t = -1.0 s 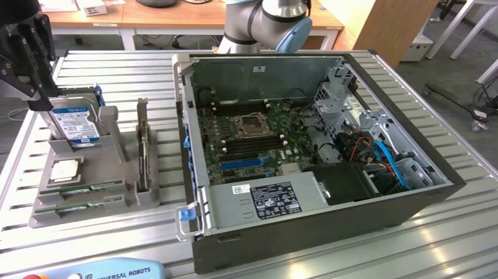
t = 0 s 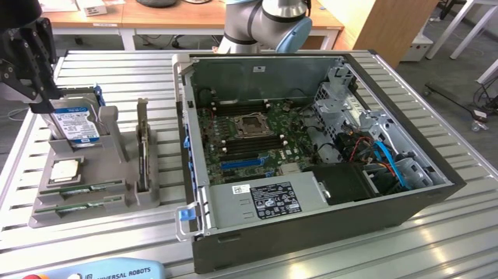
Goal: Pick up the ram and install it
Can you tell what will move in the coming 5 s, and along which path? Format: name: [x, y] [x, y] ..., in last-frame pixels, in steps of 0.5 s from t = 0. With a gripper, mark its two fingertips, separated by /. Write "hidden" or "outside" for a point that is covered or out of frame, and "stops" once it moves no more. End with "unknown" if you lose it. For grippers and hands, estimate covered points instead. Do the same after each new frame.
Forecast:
gripper: [52, 98]/[46, 110] [55, 103]/[49, 115] [57, 107]/[51, 120] [59, 111]/[53, 123] [61, 114]/[55, 126] [63, 117]/[57, 130] [64, 120]/[59, 133] [66, 124]/[61, 136] [68, 127]/[63, 139] [71, 133]/[66, 145] [73, 137]/[69, 149]

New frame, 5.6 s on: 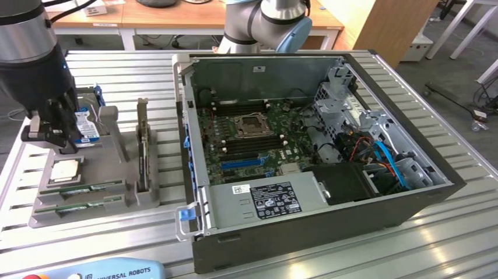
gripper: [74, 139]/[70, 151] [75, 141]/[71, 153] [75, 141]/[71, 153] [75, 143]/[70, 156] [73, 147]/[69, 160] [70, 152]/[66, 165] [68, 156]/[63, 170] [65, 161]/[60, 174] [61, 165]/[57, 179] [59, 168]/[54, 182] [59, 168]/[54, 183]

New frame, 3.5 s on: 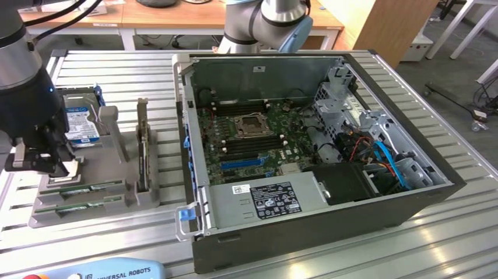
gripper: [65, 161]/[60, 174] [61, 165]/[57, 179] [59, 168]/[54, 182] [59, 168]/[54, 183] [60, 170]/[55, 184] [62, 172]/[57, 187] [64, 175]/[59, 189] [65, 177]/[61, 191] stops

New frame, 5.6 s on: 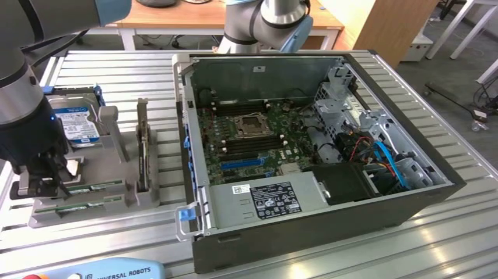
gripper: [65, 181]/[61, 195] [66, 183]/[62, 198] [68, 186]/[64, 200] [69, 188]/[66, 202] [71, 190]/[68, 204] [72, 192]/[69, 206] [73, 194]/[70, 208] [74, 195]/[72, 209] stops

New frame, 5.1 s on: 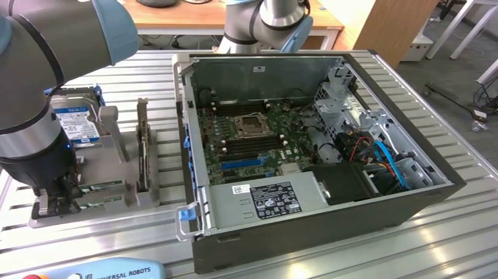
gripper: [75, 198]/[72, 211] [77, 198]/[74, 211] [83, 197]/[80, 210] [88, 196]/[86, 210] [91, 196]/[89, 209] stops

